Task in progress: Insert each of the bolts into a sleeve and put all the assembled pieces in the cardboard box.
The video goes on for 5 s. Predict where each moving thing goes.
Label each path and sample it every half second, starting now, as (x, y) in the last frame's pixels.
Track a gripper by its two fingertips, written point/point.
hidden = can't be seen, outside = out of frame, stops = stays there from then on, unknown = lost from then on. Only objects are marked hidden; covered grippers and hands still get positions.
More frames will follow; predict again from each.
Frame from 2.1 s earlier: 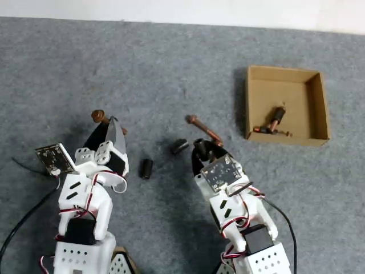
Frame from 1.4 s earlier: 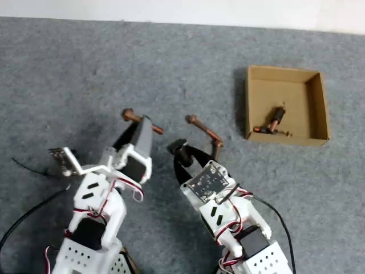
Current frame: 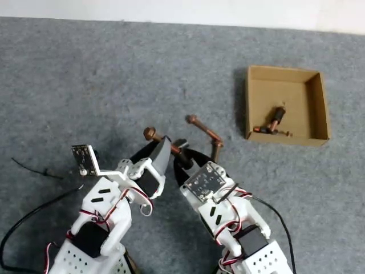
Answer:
copper bolt: (164, 143) (166, 145) (166, 146) (166, 147) (168, 144) (172, 137) (173, 135) (173, 134) (171, 135) (175, 131) (182, 127)
black sleeve: (184, 159) (186, 159) (186, 159) (186, 159) (187, 160) (187, 160) (187, 160) (186, 157) (186, 156) (190, 153) (196, 150)
left gripper: (166, 137)/(158, 140) (170, 140)/(161, 143) (169, 142)/(161, 145) (170, 143)/(162, 146) (172, 143)/(165, 145) (178, 143)/(171, 145) (181, 143)/(174, 144) (190, 153)/(173, 155) (194, 158)/(174, 159) (193, 157)/(173, 159) (192, 155)/(171, 158)
right gripper: (176, 159)/(187, 150) (178, 159)/(189, 150) (178, 159)/(189, 150) (178, 159)/(189, 150) (178, 159)/(189, 150) (179, 159)/(189, 150) (179, 159)/(189, 150) (180, 157)/(190, 148) (180, 157)/(190, 148) (184, 154)/(195, 145) (189, 150)/(200, 141)

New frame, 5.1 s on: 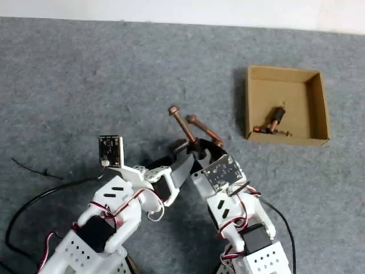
copper bolt: (183, 126) (202, 116) (221, 106) (236, 104) (251, 119) (250, 123) (256, 122) (267, 114) hidden hidden hidden
black sleeve: (197, 149) (210, 142) (223, 135) (237, 129) (251, 121) (250, 124) (255, 123) (266, 116) hidden hidden hidden
left gripper: (192, 154)/(171, 158) (191, 156)/(170, 160) (189, 158)/(169, 162) (190, 156)/(169, 160) (188, 154)/(167, 158) (188, 153)/(168, 157) (188, 153)/(168, 157) (188, 153)/(169, 156) (188, 153)/(169, 156) (177, 146)/(160, 151) (159, 133)/(144, 141)
right gripper: (190, 149)/(201, 140) (204, 140)/(215, 134) (217, 131)/(229, 127) (230, 123)/(244, 121) (245, 115)/(259, 114) (244, 118)/(258, 117) (249, 119)/(262, 118) (261, 114)/(273, 114) (264, 116)/(277, 118) (251, 125)/(266, 126) (230, 133)/(249, 132)

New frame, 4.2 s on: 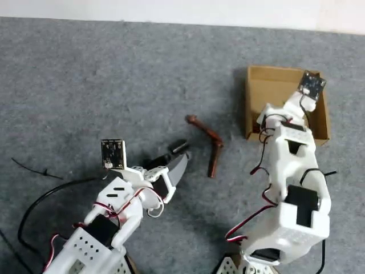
left gripper: (188, 153)/(169, 156) (170, 141)/(153, 147) (151, 128)/(138, 137) (136, 118)/(124, 129) (131, 118)/(118, 127) (131, 118)/(116, 126) (131, 118)/(116, 126) (131, 119)/(116, 126) (131, 119)/(116, 126) (133, 135)/(114, 136) (127, 135)/(107, 136)
right gripper: (263, 120)/(277, 122) (242, 128)/(259, 128) (222, 136)/(241, 135) (204, 144)/(227, 141) (200, 152)/(227, 147) stops

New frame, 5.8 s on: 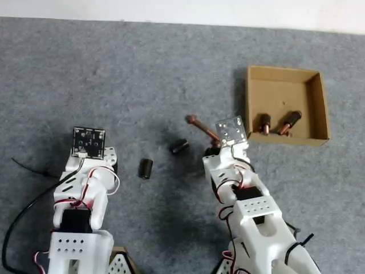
left gripper: (106, 135)/(92, 132) (106, 135)/(95, 131) (106, 136)/(97, 129) (106, 136)/(98, 128) stops
right gripper: (208, 150)/(220, 148) (193, 151)/(208, 149) (178, 151)/(196, 150) (170, 150)/(192, 149) (173, 148)/(195, 149) (173, 148)/(195, 151) (172, 149)/(194, 152) (171, 145)/(192, 149) (171, 143)/(191, 146) (173, 143)/(190, 145) (176, 143)/(189, 143)

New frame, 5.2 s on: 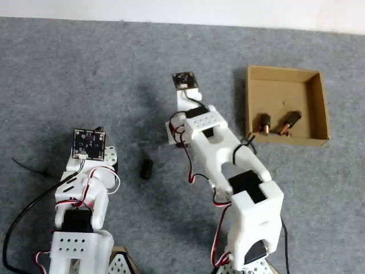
black sleeve: (182, 144) (188, 144) hidden hidden hidden (233, 143) (240, 134) stops
right gripper: (177, 143)/(189, 142) (182, 143)/(194, 142) (201, 145)/(213, 143) (210, 143)/(222, 142) (218, 142)/(231, 140) (227, 140)/(240, 139) (233, 129)/(247, 129) (235, 127)/(248, 127) stops

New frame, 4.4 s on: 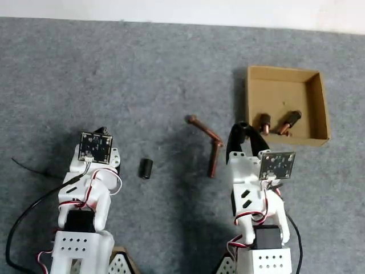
left gripper: (107, 132)/(104, 128) (107, 132)/(104, 128) (107, 132)/(104, 128) (107, 132)/(104, 128) (108, 132)/(104, 128) (108, 131)/(104, 128) (136, 146)/(128, 142) (170, 132)/(156, 130) (196, 126)/(179, 124) (204, 128)/(188, 127) (203, 125)/(194, 128)

